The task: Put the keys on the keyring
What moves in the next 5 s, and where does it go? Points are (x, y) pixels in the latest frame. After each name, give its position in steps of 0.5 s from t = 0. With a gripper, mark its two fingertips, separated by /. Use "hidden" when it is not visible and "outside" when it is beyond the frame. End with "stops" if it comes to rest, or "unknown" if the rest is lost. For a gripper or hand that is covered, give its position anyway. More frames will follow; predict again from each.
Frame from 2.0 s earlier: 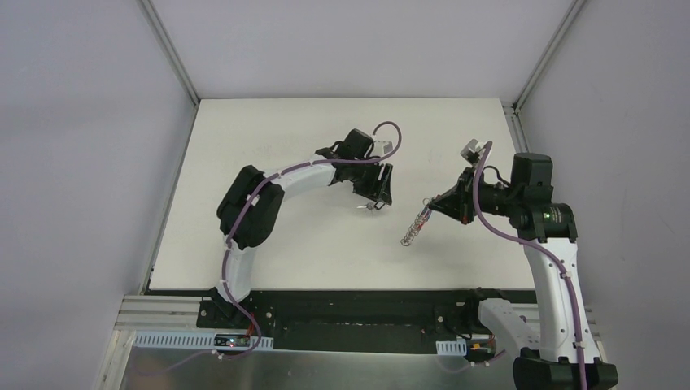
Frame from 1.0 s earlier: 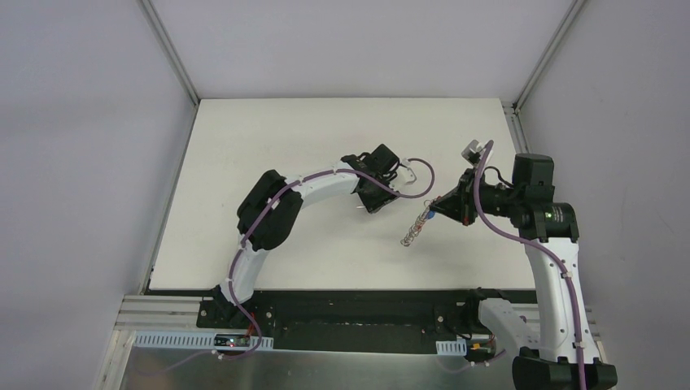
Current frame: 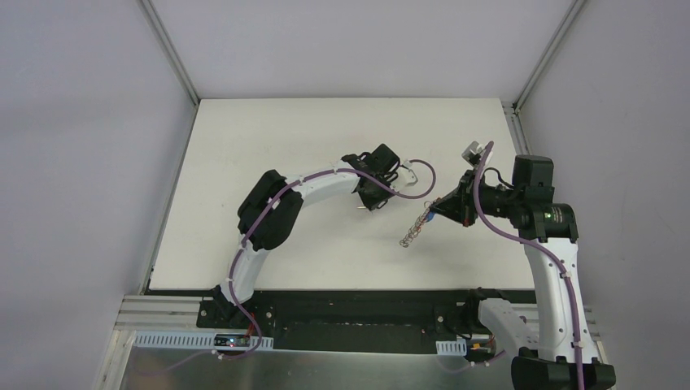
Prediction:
red-handled keyring with rings and blue tag: (416, 224) (415, 224) (404, 225) (385, 227) (367, 228) (362, 229) stops
small silver key with black tag: (371, 206) (366, 199) (362, 198) (359, 202) (355, 205) (355, 210) stops
robot's left gripper: (375, 206)/(376, 207) (374, 202)/(374, 203) (361, 190)/(361, 192) (357, 195)/(357, 197) (356, 197)/(356, 199) (356, 205)/(356, 207) stops
robot's right gripper: (431, 207)/(431, 207) (429, 207)/(429, 207) (409, 201)/(409, 201) (378, 203)/(378, 203) (366, 210)/(366, 210) stops

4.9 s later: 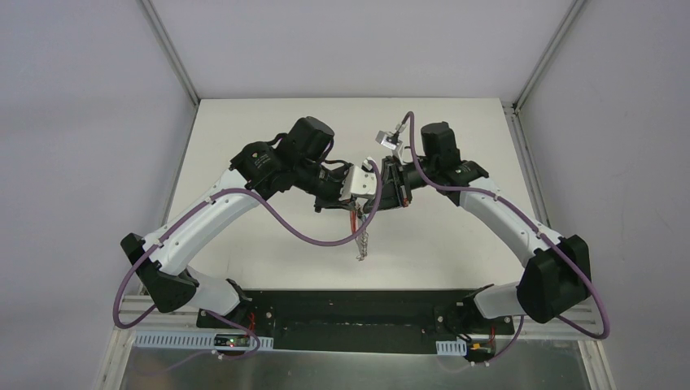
red-handled keyring with rings and blue tag: (359, 228) (360, 227) (362, 224) (365, 220) (367, 218) (369, 217) (371, 219) (371, 218) (372, 219) stops
small silver key with black tag: (355, 211) (355, 211) (356, 209) (358, 205) (361, 205) (364, 205) (366, 206) (368, 206) (367, 208) stops
robot's left gripper: (357, 207)/(356, 209) (356, 208)/(355, 210) (358, 207)/(357, 208) (359, 197)/(360, 202) (361, 189)/(363, 198) (366, 190)/(367, 200) (370, 194)/(370, 200) (371, 198)/(371, 200) (360, 195)/(360, 197) (367, 198)/(367, 200) (370, 203)/(370, 204)
robot's right gripper: (364, 209)/(364, 209) (363, 205)/(363, 205) (362, 200)/(362, 200) (365, 193)/(365, 193) (369, 190)/(369, 190) (372, 196)/(372, 196) (373, 197)/(373, 197) (373, 196)/(373, 196) (374, 197)/(374, 192) (375, 201)/(374, 192) (373, 200)/(372, 199)

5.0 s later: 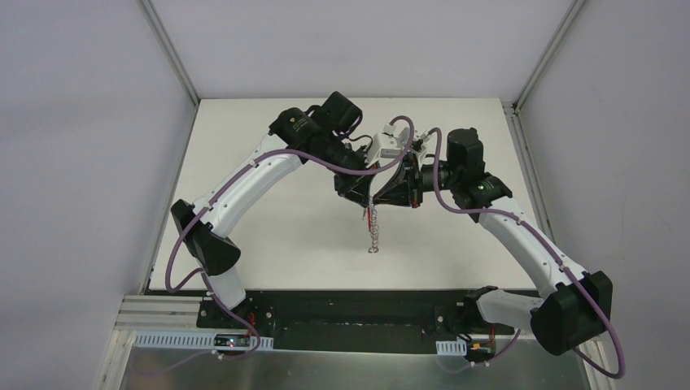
red-handled keyring with rings and blue tag: (372, 223) (371, 212) (372, 205) (373, 203) (374, 200) (370, 203) (368, 212) (369, 217) (371, 220) (373, 224) (375, 228)
small silver key with black tag: (365, 212) (368, 199) (367, 191) (367, 193) (368, 195) (366, 196) (364, 206) (365, 211) (366, 212) (368, 212) (371, 209)
robot's left gripper: (370, 203)/(370, 204) (370, 190)/(371, 195) (374, 178)/(376, 183) (373, 180)/(374, 183) (373, 180)/(374, 182) (371, 178)/(371, 179) (367, 200)/(367, 201) stops
robot's right gripper: (372, 200)/(372, 199) (373, 186)/(373, 186) (374, 177)/(374, 177) (377, 176)/(377, 176) (377, 176)/(377, 176) (378, 184)/(378, 182) (380, 198)/(379, 188) (375, 205)/(374, 196) (372, 200)/(372, 197) (371, 198)/(371, 192) (371, 195)/(371, 195)

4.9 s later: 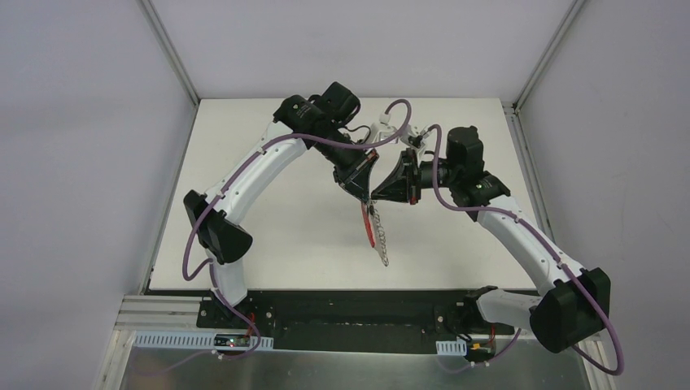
red-handled keyring with rings and blue tag: (375, 229) (378, 218) (381, 207) (379, 197) (381, 188) (381, 193) (380, 200) (379, 201) (377, 197) (370, 220) (373, 222)
small silver key with black tag: (371, 210) (374, 200) (378, 190) (377, 187) (375, 180) (375, 185) (377, 187) (377, 187) (373, 188) (370, 209) (370, 212)
robot's left gripper: (370, 199)/(371, 200) (373, 186)/(374, 189) (377, 176)/(379, 181) (377, 181)/(377, 182) (369, 181)/(371, 188) (374, 168)/(377, 181) (379, 169)/(381, 178) (381, 175)/(382, 178) (379, 175)/(379, 177) (372, 197)/(373, 198) (375, 198)/(375, 200)
robot's right gripper: (371, 195)/(371, 195) (376, 182)/(376, 182) (381, 171)/(381, 170) (382, 169)/(382, 169) (382, 169)/(382, 168) (382, 171)/(382, 171) (382, 171)/(382, 171) (382, 171)/(382, 171) (383, 174)/(383, 173) (384, 190)/(383, 181) (378, 199)/(377, 191)

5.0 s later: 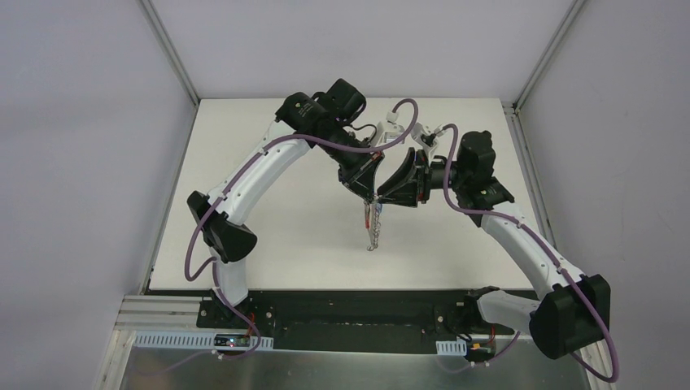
red-handled keyring with rings and blue tag: (373, 222) (374, 222) (376, 212) (379, 202) (380, 201) (379, 203) (374, 215) (371, 221) stops
small silver key with black tag: (370, 212) (370, 212) (370, 203) (371, 193) (374, 193) (376, 195) (372, 204) (368, 211) stops
robot's left gripper: (375, 199)/(375, 200) (376, 199)/(376, 200) (376, 199)/(376, 201) (374, 186)/(375, 193) (380, 179)/(381, 184) (382, 180)/(382, 181) (376, 188)/(376, 190) (375, 197)/(375, 199) stops
robot's right gripper: (378, 199)/(377, 191) (376, 199)/(375, 195) (375, 196)/(375, 196) (378, 180)/(378, 180) (380, 175)/(380, 175) (381, 176)/(381, 176) (384, 184)/(384, 178) (378, 200)/(377, 192) stops

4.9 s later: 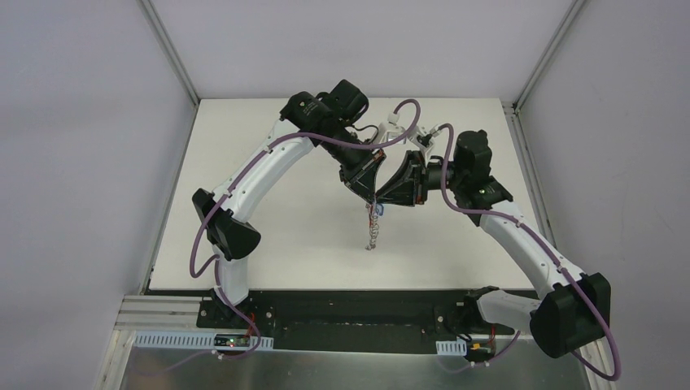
red-handled keyring with rings and blue tag: (374, 222) (374, 220) (373, 207) (376, 204) (369, 207) (374, 219) (374, 219) (374, 212) (373, 204) stops
small silver key with black tag: (371, 212) (370, 209) (368, 198) (371, 195) (370, 196) (370, 209) (369, 209) (371, 202) (373, 195) stops
robot's left gripper: (376, 200)/(376, 201) (375, 199)/(375, 201) (376, 180)/(377, 186) (379, 182)/(380, 183) (377, 184)/(377, 185) (374, 199)/(375, 200) (374, 199)/(375, 200) (374, 198)/(375, 200) (373, 191)/(373, 197) stops
robot's right gripper: (376, 199)/(375, 195) (375, 195)/(375, 194) (378, 178)/(378, 178) (380, 177)/(380, 177) (380, 184)/(380, 179) (378, 194)/(377, 186) (375, 196)/(375, 192) (374, 195)/(374, 194) (376, 181)/(376, 181) stops

